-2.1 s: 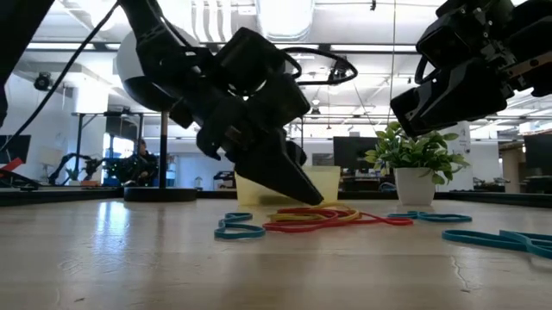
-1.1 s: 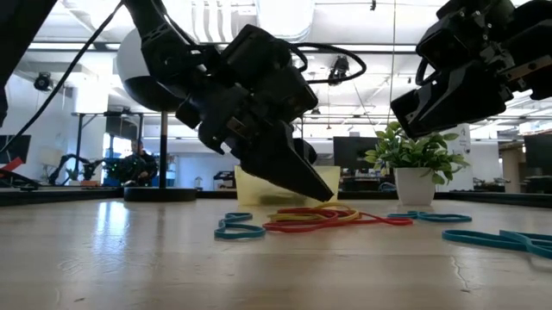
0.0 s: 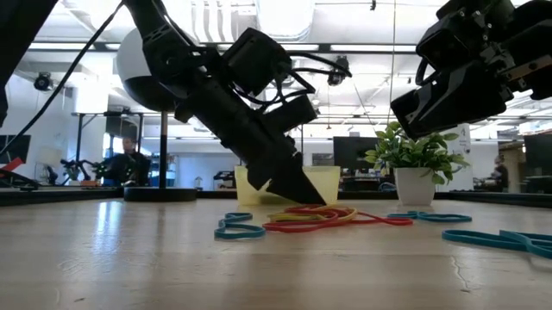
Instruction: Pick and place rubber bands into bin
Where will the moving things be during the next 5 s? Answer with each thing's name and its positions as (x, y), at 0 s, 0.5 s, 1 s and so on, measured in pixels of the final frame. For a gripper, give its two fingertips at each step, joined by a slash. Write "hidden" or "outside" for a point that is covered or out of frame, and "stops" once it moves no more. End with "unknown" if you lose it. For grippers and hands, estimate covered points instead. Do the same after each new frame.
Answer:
red rubber band: (355, 216) (357, 215) (347, 216) (347, 216) (347, 216) (347, 216) (347, 215) (350, 203) (346, 151) (341, 82) (348, 65)
yellow rubber band: (316, 214) (317, 213) (317, 216) (317, 216) (317, 216) (317, 216) (318, 216) (319, 214) (317, 204) (331, 163) (365, 142)
robot's left gripper: (320, 203)/(322, 205) (329, 191)/(331, 193) (327, 172)/(332, 174) (329, 197)/(330, 199) (328, 197)/(329, 199) (334, 210)/(335, 212) (336, 216)/(336, 216) (343, 173)/(343, 173) (349, 91)/(349, 91) (342, 16)/(342, 16) (342, 11)/(342, 11)

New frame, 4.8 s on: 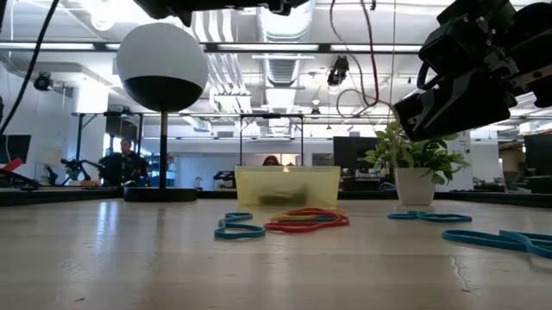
red rubber band: (355, 50) (338, 89) (342, 98) (338, 83) (357, 161) (365, 215) (361, 216) (361, 216) (361, 217) (353, 181) (345, 145)
yellow rubber band: (376, 126) (347, 166) (366, 186) (342, 150) (354, 188) (362, 216) (362, 219) (362, 219) (362, 219) (358, 208) (353, 197)
robot's left gripper: outside (323, 59)/(323, 59) (341, 39)/(341, 39) (336, 30)/(336, 30) outside outside (326, 62)/(326, 62) (317, 77)/(317, 77) (319, 71)/(319, 71) (315, 72)/(315, 72) (240, 37)/(240, 37)
robot's right gripper: (424, 135)/(416, 137) (421, 132)/(414, 134) (421, 132)/(414, 135) (421, 132)/(414, 135) (405, 132)/(399, 134) (393, 155)/(381, 158) (376, 207)/(363, 206) (361, 205)/(353, 205) (353, 219)/(346, 218) (343, 215)/(343, 215) (332, 117)/(332, 117)

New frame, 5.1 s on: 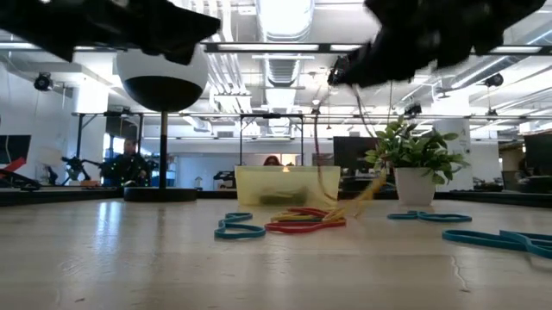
red rubber band: (343, 138) (379, 45) (362, 60) (310, 221) stops
yellow rubber band: (352, 195) (388, 138) (335, 165) (379, 237) stops
blue rubber band: (429, 216) (429, 216) (429, 216) (429, 216) (429, 216) (429, 216) (429, 216) (416, 197) (395, 165) (363, 146) (314, 147)
robot's left gripper: (224, 28)/(224, 28) (198, 28)/(198, 28) (217, 61)/(217, 61) (240, 65)/(240, 65) (241, 68)/(241, 68) (239, 72)/(239, 72) (238, 76)/(238, 76) (236, 82)/(236, 82) stops
robot's right gripper: (335, 84)/(335, 84) outside outside (349, 28)/(349, 28) (383, 110)/(380, 110) (443, 204)/(419, 199) (434, 227)/(410, 223) (428, 235)/(420, 233) (413, 195)/(413, 195) (342, 111)/(342, 111) (291, 107)/(291, 107)

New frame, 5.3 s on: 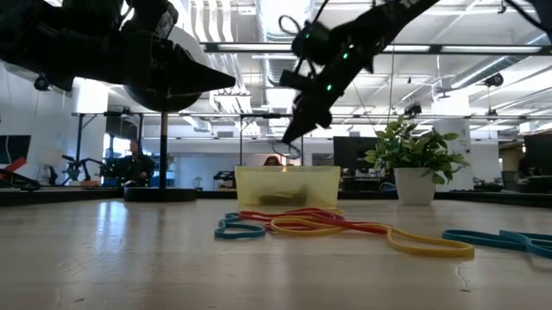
blue rubber band: (284, 148) (282, 177) (283, 191) stops
yellow rubber band: (305, 214) (305, 214) (305, 214) (305, 214) (305, 214) (305, 214) (305, 214) (305, 214) (305, 214) (305, 214) (309, 196)
robot's left gripper: (235, 84)/(235, 84) (233, 88)/(233, 88) (232, 91)/(232, 91) (230, 100)/(230, 100) (232, 94)/(232, 94) (231, 96)/(231, 96) (231, 97)/(231, 97) (231, 99)/(231, 99) stops
robot's right gripper: (283, 141)/(283, 141) (282, 150)/(282, 150) (362, 139)/(353, 148) (424, 142)/(405, 155) (354, 159)/(341, 158) (343, 189)/(334, 187) (338, 191)/(330, 191) (333, 214)/(326, 213) (332, 230)/(327, 230) (335, 229)/(335, 229) (325, 182)/(325, 182)

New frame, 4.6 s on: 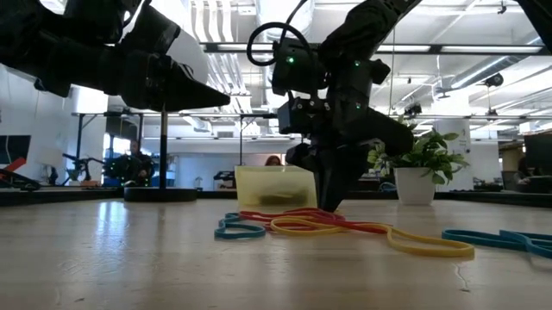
yellow rubber band: (305, 214) (310, 191) (313, 156) (304, 125) (299, 124) (297, 135) (294, 153) (291, 172) (289, 184) stops
red rubber band: (306, 220) (305, 209) (302, 218) stops
robot's left gripper: (230, 102)/(230, 102) (230, 102)/(230, 102) (230, 102)/(230, 102) (230, 102)/(230, 102) (230, 102)/(230, 102) (230, 102)/(230, 102) (230, 102)/(230, 102) (230, 102)/(230, 102) (230, 101)/(230, 101) (229, 103)/(229, 103) (255, 169)/(255, 169)
robot's right gripper: (335, 225)/(335, 225) (324, 173)/(324, 173) (316, 114)/(316, 114) (310, 72)/(310, 72) (300, 81)/(300, 81) (295, 86)/(295, 86) (293, 113)/(293, 113) (291, 126)/(291, 126) (292, 125)/(291, 126) (328, 124)/(319, 130) (383, 130)/(371, 137)

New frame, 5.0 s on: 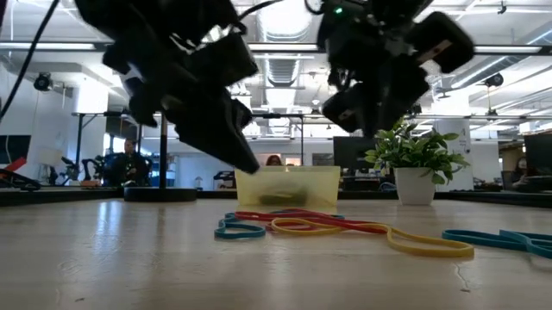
red rubber band: (310, 221) (310, 221) (310, 221) (310, 221) (310, 221) (311, 220) (316, 202) (328, 161) (315, 168) (313, 175) (315, 132)
yellow rubber band: (379, 237) (379, 237) (379, 237) (379, 237) (379, 237) (379, 237) (379, 237) (352, 224) (346, 224) (347, 225) (337, 207)
red rubber band: (301, 220) (301, 220) (301, 220) (301, 220) (301, 220) (301, 220) (303, 212) (309, 196) (319, 210) (321, 214) (327, 211)
robot's left gripper: (255, 169)/(255, 169) (260, 175)/(260, 175) (262, 173)/(258, 172) (263, 208)/(258, 210) (259, 222)/(255, 224) (250, 230)/(250, 230) (279, 174)/(279, 174) (302, 107)/(302, 107) (289, 94)/(289, 94) (268, 143)/(268, 143) (307, 75)/(307, 75)
robot's right gripper: (383, 130)/(371, 137) (427, 108)/(416, 112) (457, 59)/(446, 63) (461, 41)/(449, 46) (461, 46)/(450, 51) (461, 46)/(450, 51) (461, 47)/(450, 52) (462, 51)/(450, 56) stops

